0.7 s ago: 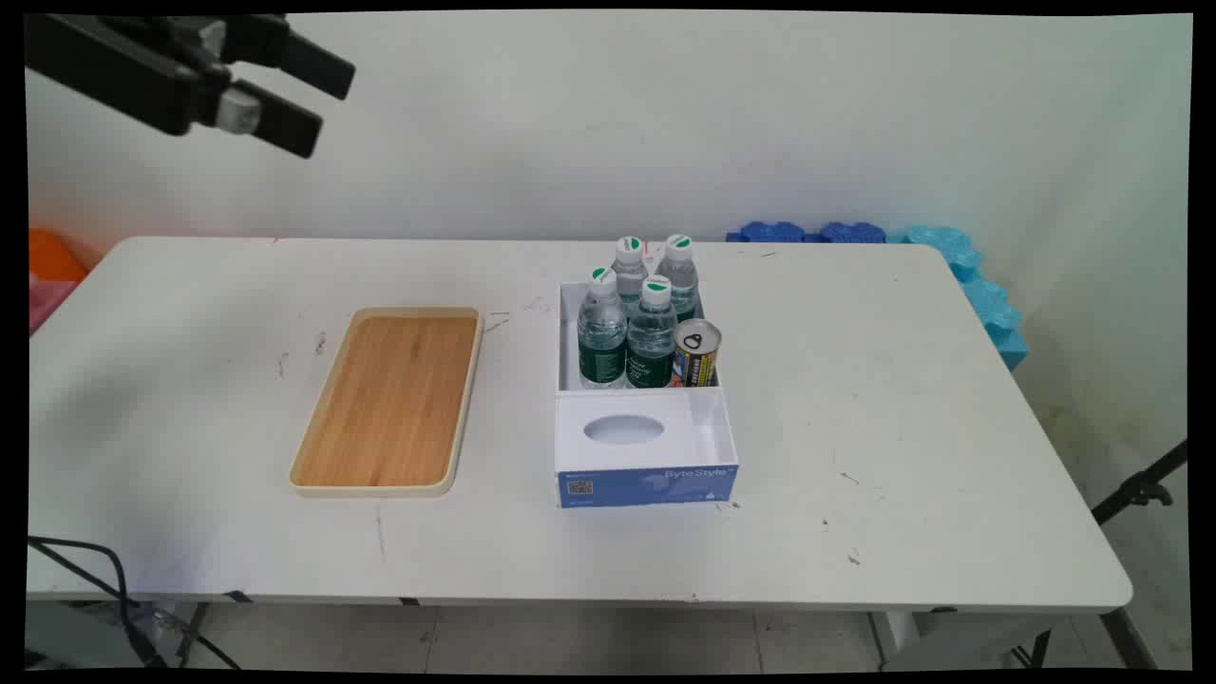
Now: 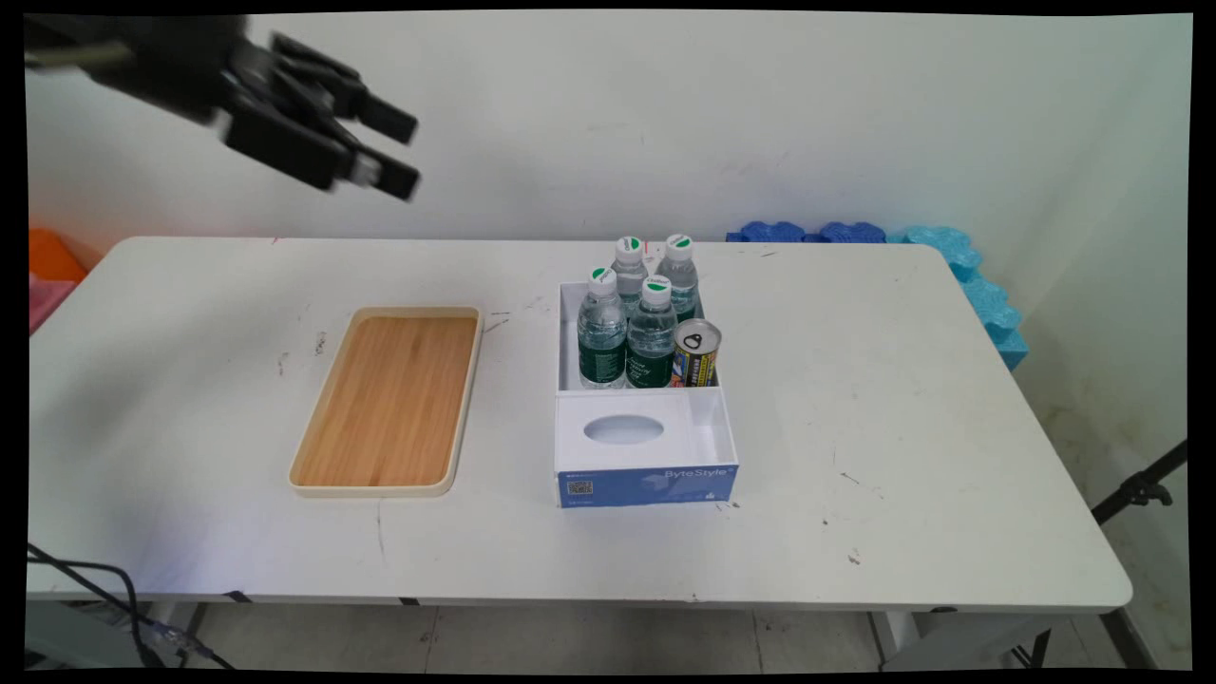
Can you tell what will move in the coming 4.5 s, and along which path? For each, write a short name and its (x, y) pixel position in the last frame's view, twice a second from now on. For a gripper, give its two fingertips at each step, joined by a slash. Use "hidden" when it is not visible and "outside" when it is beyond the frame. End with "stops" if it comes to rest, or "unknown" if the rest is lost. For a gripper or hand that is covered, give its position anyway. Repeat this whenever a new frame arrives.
water bottle with green label: (602, 332) (602, 332) (602, 332) (602, 332) (603, 331) (605, 322) (591, 295) (528, 265) (453, 279) (418, 304)
robot gripper: (412, 186)/(412, 131) (483, 249)/(472, 195) (546, 307)/(528, 254) (569, 330)/(558, 280) (591, 348)/(586, 302) (609, 340)/(602, 303) (600, 315)/(591, 282) (538, 287)/(529, 254) (460, 301)/(455, 268) (420, 325)/(418, 291)

